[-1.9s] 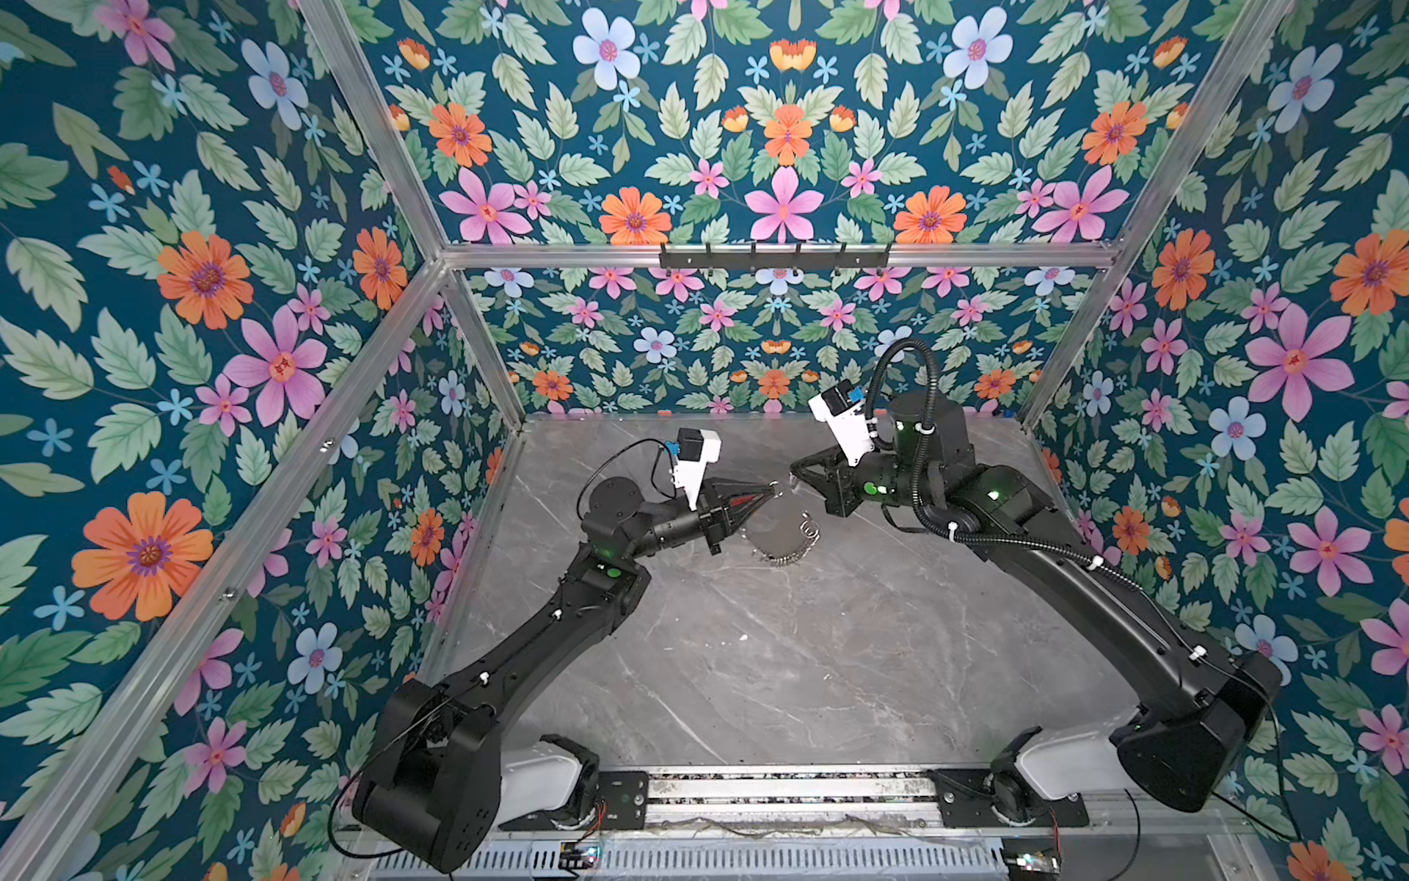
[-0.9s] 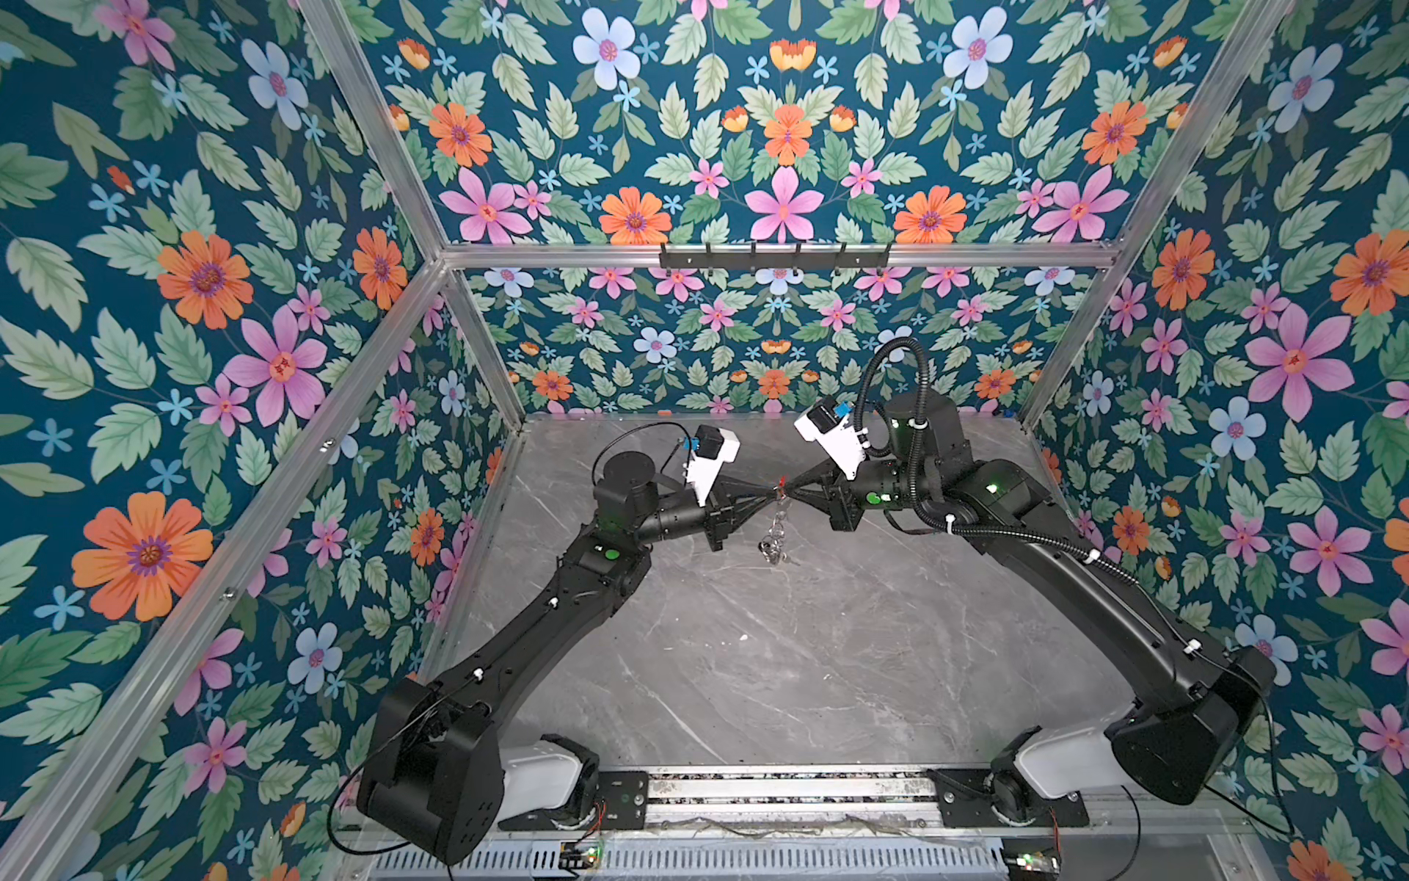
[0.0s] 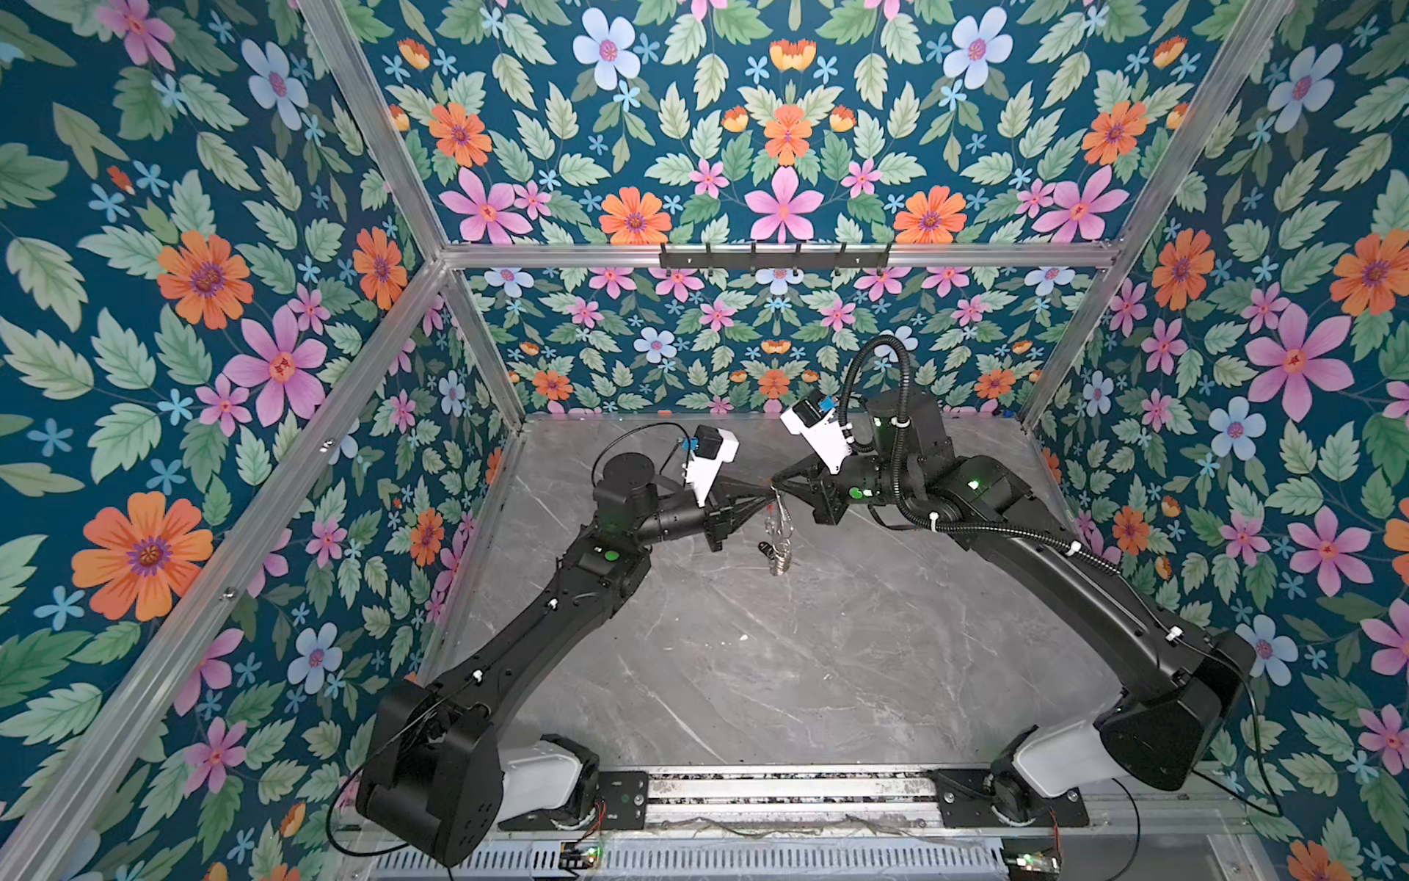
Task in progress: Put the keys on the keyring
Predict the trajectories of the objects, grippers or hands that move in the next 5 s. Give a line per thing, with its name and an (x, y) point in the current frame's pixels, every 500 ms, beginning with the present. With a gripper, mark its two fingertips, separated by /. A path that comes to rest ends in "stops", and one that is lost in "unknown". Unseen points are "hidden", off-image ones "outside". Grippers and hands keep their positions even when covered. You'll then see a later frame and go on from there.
metal keyring with red handle: (779, 526) (776, 519) (780, 519) (780, 527) (778, 529) (779, 520) (779, 526) (773, 548) (769, 561) stops
key with lilac head: (775, 487) (780, 490) (789, 486) (785, 486) (784, 491) (790, 500) (800, 494) hidden hidden (832, 577) (836, 579)
robot's left gripper: (776, 495)/(776, 495) (776, 490)/(776, 490) (776, 489)/(776, 489) (778, 493)/(778, 493) (778, 492)/(778, 492) (778, 490)/(778, 490) (779, 492)/(779, 492) (771, 515)/(771, 515) (764, 534)/(764, 534) stops
robot's right gripper: (776, 481)/(776, 481) (783, 484)/(783, 484) (788, 483)/(788, 483) (784, 479)/(785, 479) (783, 482)/(783, 482) (778, 476)/(779, 476) (783, 479)/(783, 478) (856, 538)/(857, 538) (851, 574)/(851, 573) stops

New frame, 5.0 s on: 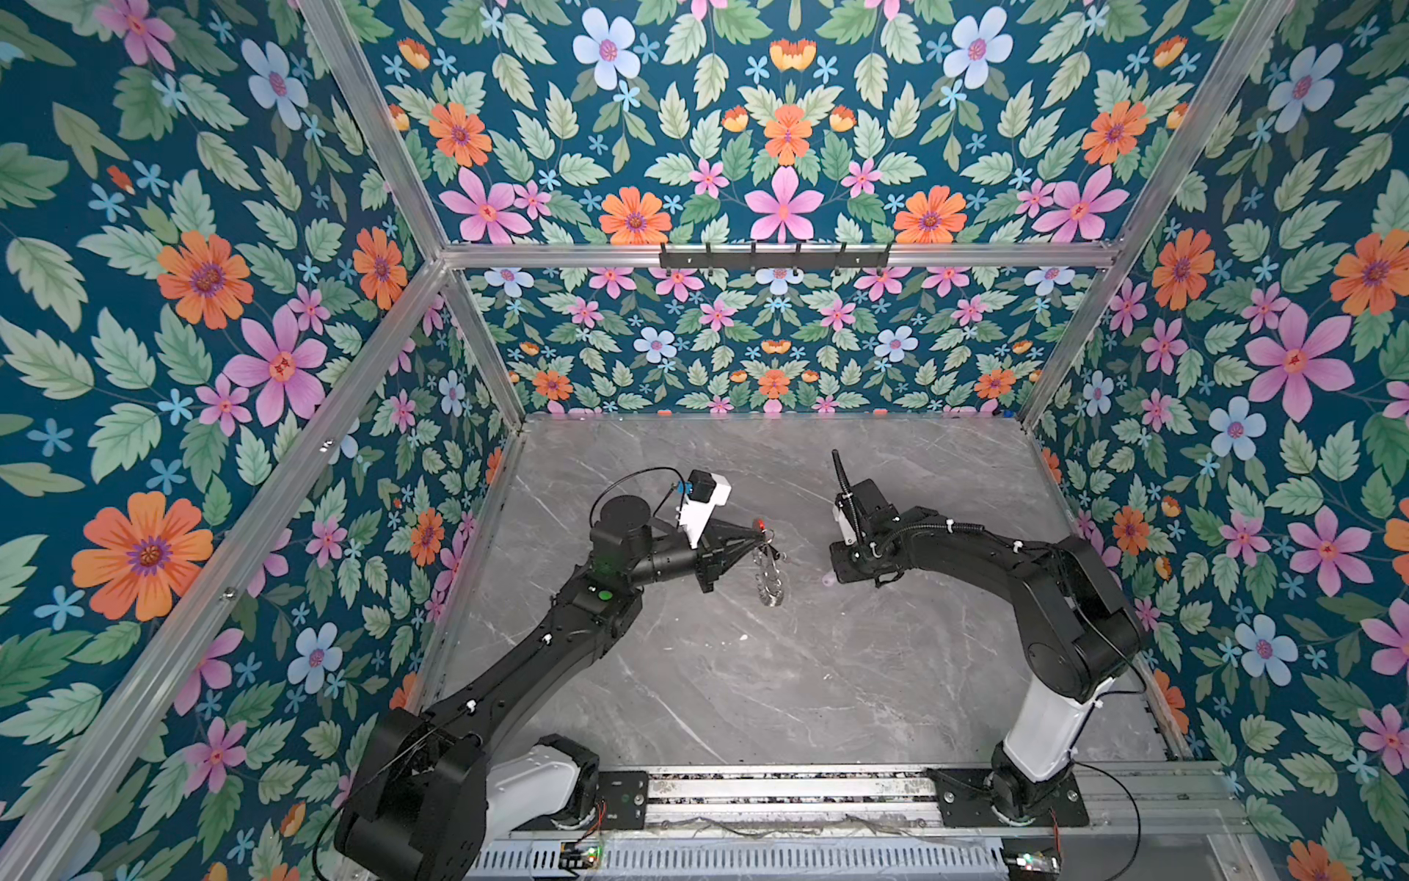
metal keyring with red handle: (768, 564) (766, 562) (768, 561) (769, 548) (772, 547) (775, 544) (779, 542) (778, 539) (776, 540) (777, 533) (784, 525)
key with lilac head: (837, 579) (833, 579) (837, 573) (848, 545) (818, 530) (794, 522) (785, 518) stops
robot's left gripper: (764, 537)/(764, 537) (764, 535)/(764, 535) (765, 532)/(765, 532) (764, 512)/(764, 512) (770, 508)/(770, 508) (779, 515)/(779, 515) (780, 515)/(780, 515) (777, 512)/(777, 512) (776, 513)/(776, 513) (777, 497)/(777, 497) (786, 484)/(786, 484)
robot's right gripper: (843, 570)/(847, 569) (838, 568)/(844, 567) (841, 568)/(841, 568) (841, 511)/(841, 510) (815, 522)/(815, 522) (793, 514)/(793, 514) (787, 511)/(788, 511) (789, 507)/(789, 507) (793, 510)/(793, 510) (794, 510)/(811, 499) (799, 487)/(812, 476)

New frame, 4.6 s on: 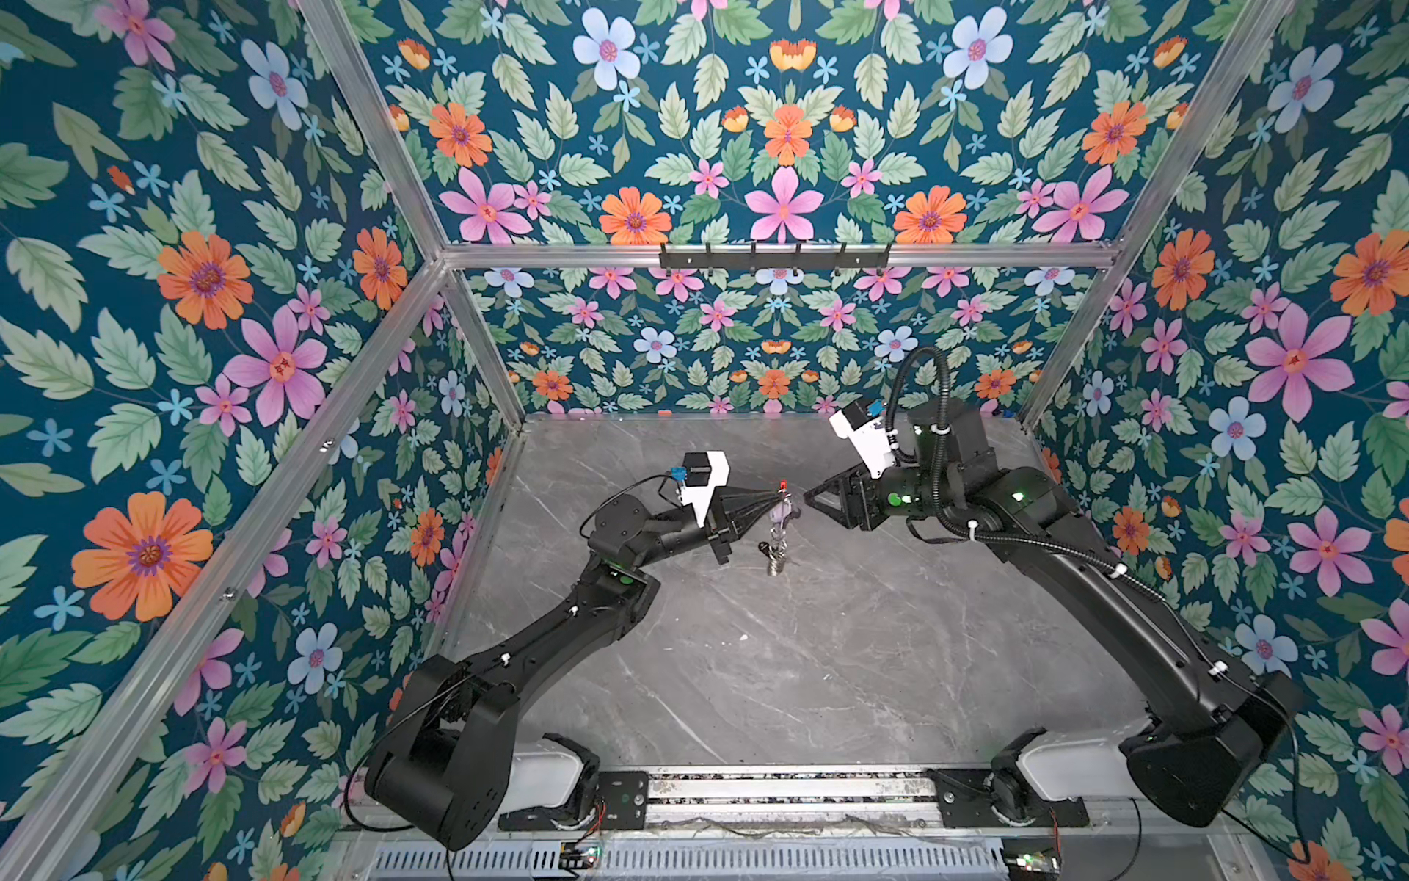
robot's right gripper: (805, 498)/(823, 488) (796, 484)/(808, 474) (790, 480)/(793, 476) (793, 480)/(793, 480) (804, 505)/(804, 505) (798, 509)/(798, 509) (796, 512)/(796, 512) (795, 511)/(795, 511) (792, 510)/(795, 506) (804, 496)/(811, 485) (804, 491)/(804, 491)

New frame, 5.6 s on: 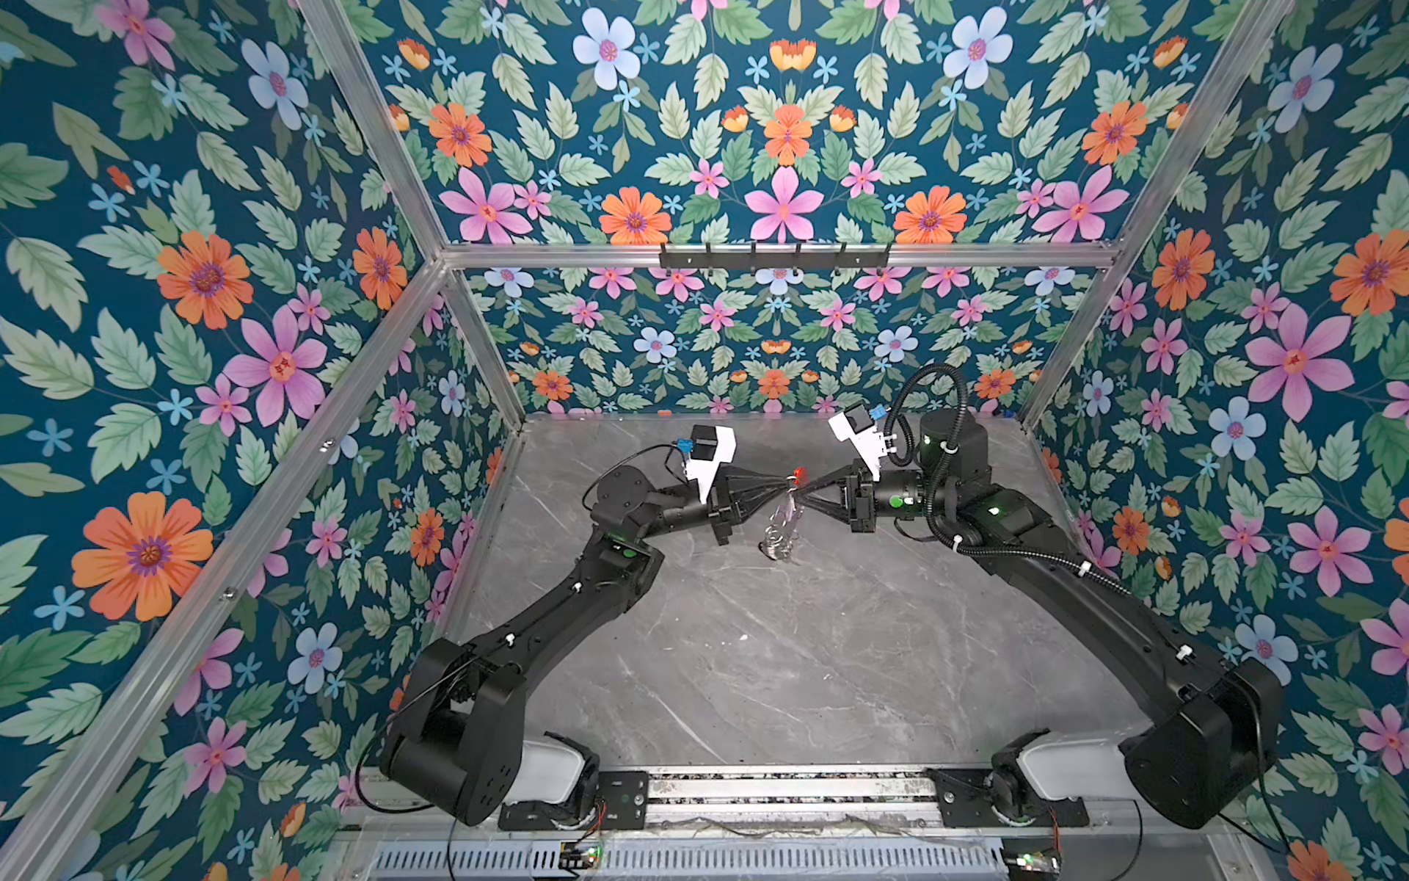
metal keyring with red handle: (786, 515) (795, 531) (788, 529) (787, 522) (785, 517) (785, 523) (806, 524) (816, 527) (810, 535) stops
key with lilac head: (790, 509) (790, 509) (788, 508) (791, 509) (794, 509) (796, 509) (805, 519) (809, 530) stops
robot's left gripper: (787, 482)/(787, 482) (784, 483)/(784, 483) (784, 483)/(784, 483) (784, 484)/(784, 484) (786, 481)/(786, 481) (786, 481)/(786, 481) (775, 479)/(781, 494) (799, 502)/(801, 511) stops
robot's right gripper: (795, 495)/(795, 494) (807, 486)/(814, 477) (794, 485)/(798, 478) (812, 483)/(818, 474) (797, 488)/(800, 481) (794, 483)/(794, 482) (816, 492)/(816, 492) (816, 506)/(816, 506) (816, 517)/(816, 517) stops

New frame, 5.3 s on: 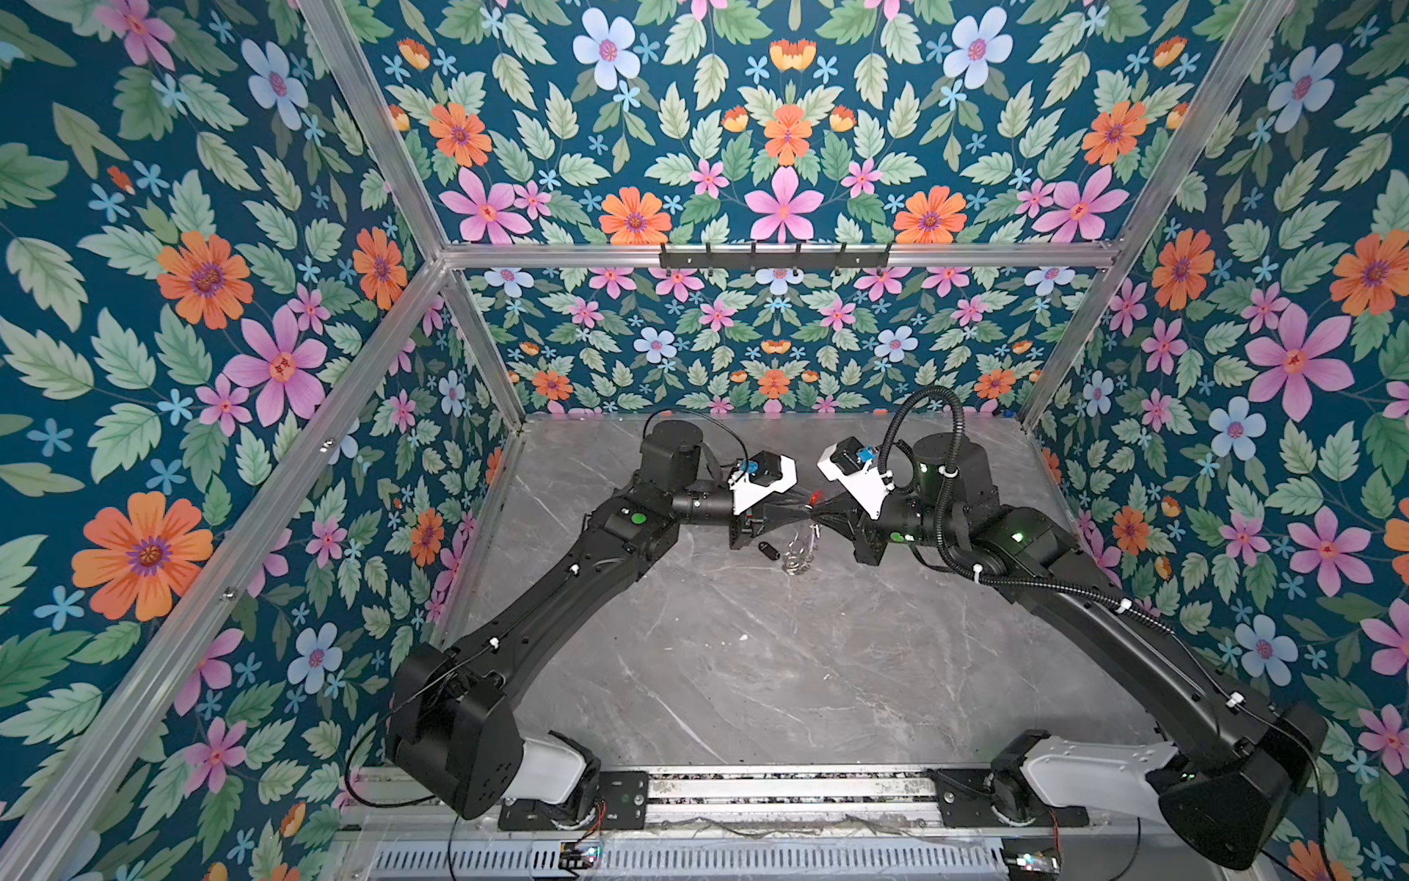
metal keyring with red handle: (801, 537) (803, 548) (805, 537) (807, 521) (801, 523) (799, 518) (804, 513) (799, 513) (808, 522) (796, 512) (800, 507)
key with lilac head: (801, 533) (805, 533) (807, 524) (808, 513) (812, 507) (808, 502) stops
robot's left gripper: (809, 502)/(810, 514) (811, 509)/(811, 509) (808, 509)/(808, 509) (806, 491)/(806, 491) (805, 483)/(805, 483) (806, 477)/(806, 477) stops
robot's right gripper: (810, 514)/(810, 514) (812, 512)/(812, 512) (833, 491)/(840, 482) (824, 494)/(829, 485) (820, 484)/(820, 476) (818, 483)/(818, 481) (822, 483)/(822, 483) (810, 481)/(810, 481) (810, 484)/(812, 479) (830, 478)/(834, 470) (815, 476)/(817, 472)

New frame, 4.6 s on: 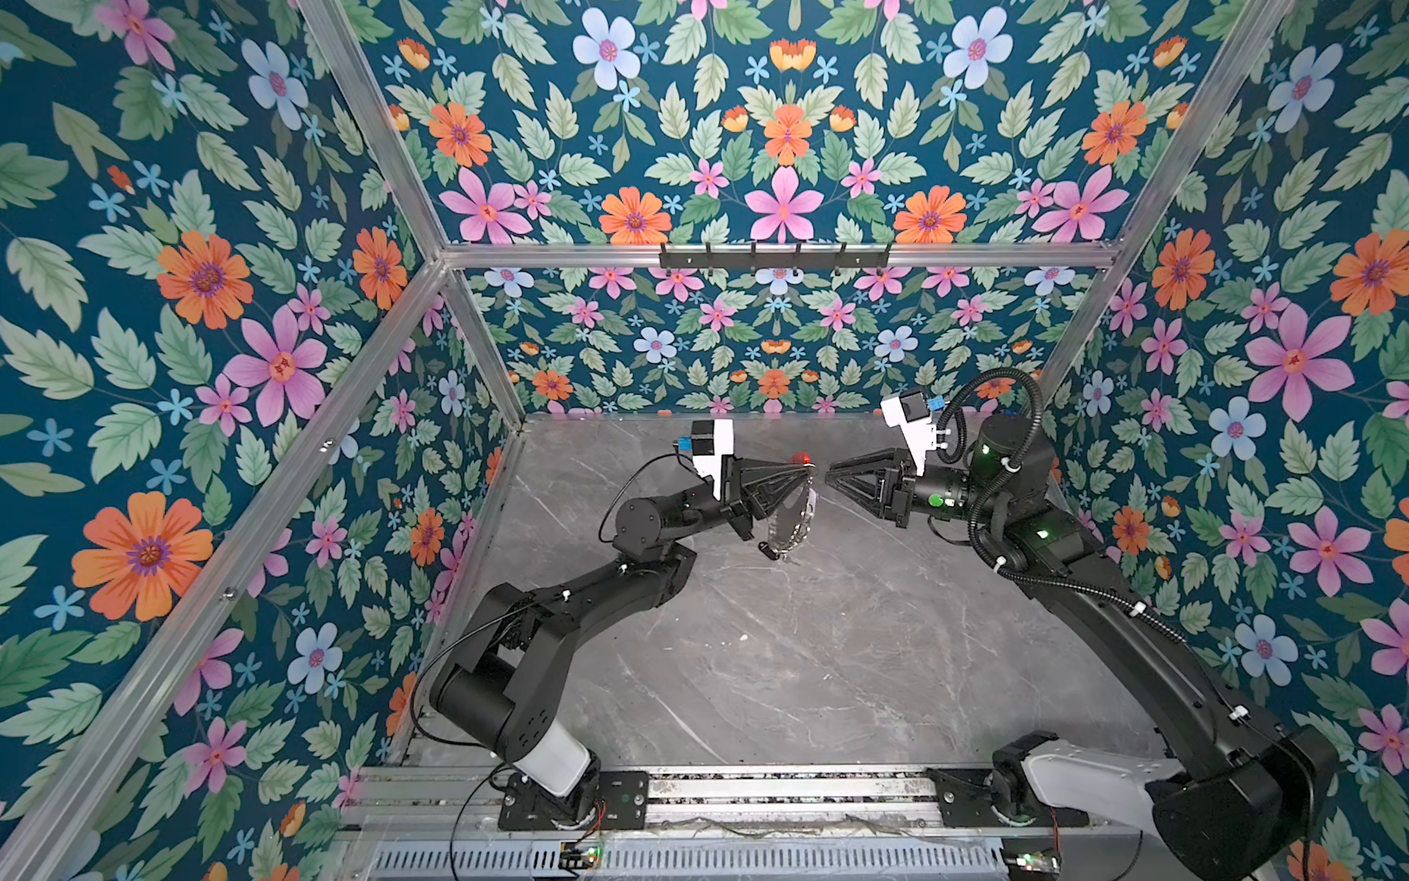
metal keyring with red handle: (793, 509) (801, 507) (815, 524) (826, 531) (825, 532) (824, 532) (817, 520) (804, 511) (819, 524) (813, 521) (806, 518)
robot's left gripper: (806, 468)/(806, 468) (807, 469)/(807, 469) (808, 471)/(809, 475) (809, 485)/(813, 499) (819, 510)/(819, 514) (818, 519)/(818, 519) (819, 492)/(819, 492) (814, 477)/(814, 477) stops
robot's right gripper: (827, 476)/(831, 469) (815, 476)/(817, 472) (815, 475)/(815, 475) (823, 500)/(823, 500) (821, 513)/(821, 513) (835, 499)/(844, 489) (821, 500)/(825, 492) (814, 500)/(815, 496) (823, 498)/(823, 497) (829, 503)/(836, 493) (815, 490)/(818, 483)

